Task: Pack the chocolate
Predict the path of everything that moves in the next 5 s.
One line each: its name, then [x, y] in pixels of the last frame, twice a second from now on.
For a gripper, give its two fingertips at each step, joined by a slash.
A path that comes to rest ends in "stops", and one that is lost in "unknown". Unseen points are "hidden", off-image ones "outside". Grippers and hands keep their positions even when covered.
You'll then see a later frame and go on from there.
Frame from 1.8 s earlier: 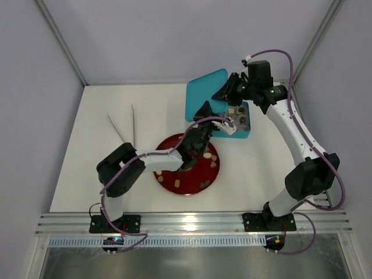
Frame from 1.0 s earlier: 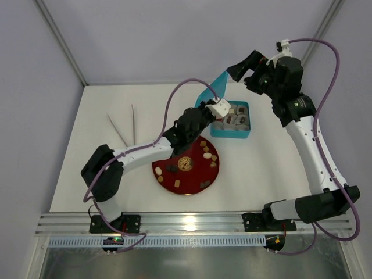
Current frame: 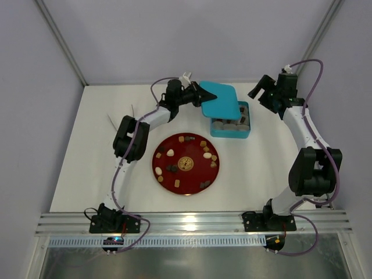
teal tin lid: [220, 101] [223, 102] [224, 106] [224, 110] [223, 112] stops
robot's left gripper: [216, 97]/[216, 96] [219, 97]/[219, 96] [219, 104]/[219, 104] [220, 107]/[220, 106] [220, 110]/[220, 107] [218, 113]/[219, 109] [216, 114]/[217, 110] [213, 114]/[214, 110] [209, 117]/[211, 113] [209, 118]/[211, 115] [209, 120]/[211, 117]
robot's right gripper: [249, 94]/[264, 104] [244, 101]/[257, 110] [242, 102]/[254, 111] [241, 102]/[252, 111] [240, 102]/[252, 111] [240, 103]/[251, 111] [240, 104]/[251, 113] [239, 105]/[251, 114] [239, 107]/[250, 115] stops

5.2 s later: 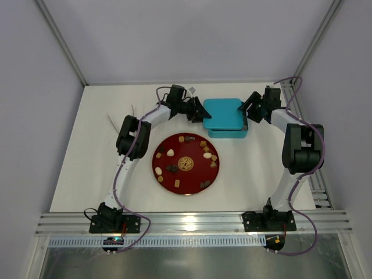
teal tin lid: [223, 114] [224, 115] [225, 116] [224, 115] [222, 115] [221, 115] [220, 116] [220, 117] [219, 117] [219, 116] [216, 116]
teal tin of chocolates: [227, 119] [228, 120] [228, 120] [226, 120] [224, 120] [222, 120] [221, 121] [220, 121] [220, 121] [219, 121] [216, 120]
robot's left gripper: [209, 120]/[212, 117] [209, 121]/[212, 119] [210, 122]/[213, 120] [209, 122]/[213, 119] [205, 121]/[209, 118] [205, 122]/[209, 119] [203, 124]/[208, 121] [202, 126]/[209, 123] [202, 127]/[209, 124] [202, 123]/[209, 120] [199, 121]/[207, 118]
robot's right gripper: [238, 109]/[247, 116] [238, 110]/[246, 117] [239, 110]/[247, 117] [238, 108]/[245, 116] [234, 108]/[241, 116] [233, 106]/[241, 116] [231, 106]/[239, 116] [230, 107]/[238, 116] [229, 107]/[237, 116] [230, 106]/[237, 116] [227, 108]/[235, 117]

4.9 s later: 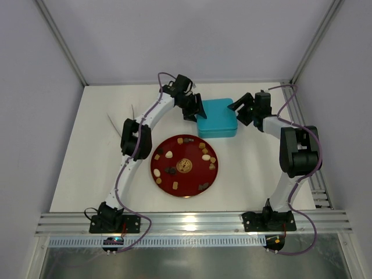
teal tin of chocolates: [217, 119] [215, 121] [214, 122] [214, 123] [214, 123] [207, 122] stops
robot's left gripper: [199, 121]/[207, 118] [197, 122]/[205, 120] [197, 124]/[206, 123] [196, 127]/[207, 126] [196, 126]/[207, 124] [198, 124]/[208, 122] [197, 124]/[207, 123] [195, 119]/[205, 118] [193, 118]/[203, 116] [183, 119]/[193, 117] [186, 116]/[196, 112]
robot's right gripper: [228, 106]/[235, 116] [225, 111]/[233, 120] [224, 113]/[233, 123] [224, 113]/[233, 123] [224, 114]/[232, 124] [218, 116]/[226, 126] [217, 118]/[226, 127] [218, 119]/[226, 127] stops

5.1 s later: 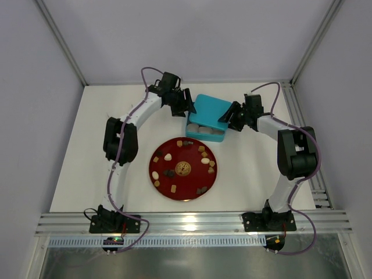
robot's left gripper: [187, 115]/[196, 112] [188, 116]/[197, 113] [188, 116]/[197, 113] [188, 116]/[197, 113] [188, 116]/[196, 113] [188, 118]/[196, 115] [187, 118]/[196, 115] [187, 118]/[196, 115] [187, 119]/[195, 116] [185, 121]/[194, 119] [185, 123]/[193, 121]
robot's right gripper: [219, 121]/[227, 126] [220, 120]/[227, 125] [220, 122]/[226, 125] [220, 124]/[226, 127] [220, 125]/[225, 128] [221, 126]/[225, 128] [220, 127]/[224, 129] [219, 130]/[224, 133] [220, 129]/[228, 133] [220, 123]/[230, 128] [226, 107]/[236, 114]

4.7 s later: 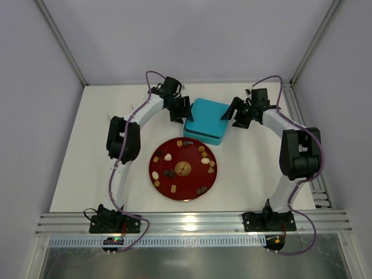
robot's left gripper: [185, 122]/[193, 120] [185, 122]/[194, 120] [185, 121]/[194, 119] [185, 121]/[194, 119] [186, 123]/[195, 121] [188, 123]/[197, 120] [186, 123]/[195, 120] [185, 128]/[195, 123] [186, 128]/[196, 123] [190, 129]/[198, 124] [191, 130]/[198, 126]
robot's right gripper: [222, 118]/[233, 124] [227, 100]/[237, 108] [225, 98]/[235, 106] [221, 104]/[233, 112] [219, 102]/[230, 109] [217, 103]/[229, 110] stops

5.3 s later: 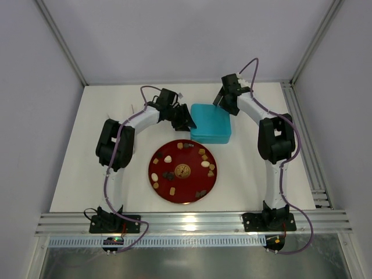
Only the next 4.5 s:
robot's left gripper: [191, 130]/[196, 127] [190, 131]/[197, 128] [190, 131]/[197, 128] [190, 129]/[196, 127] [188, 128]/[194, 125] [181, 125]/[190, 120] [177, 116]/[186, 111] [176, 114]/[185, 109] [180, 109]/[188, 105] [182, 109]/[188, 106]

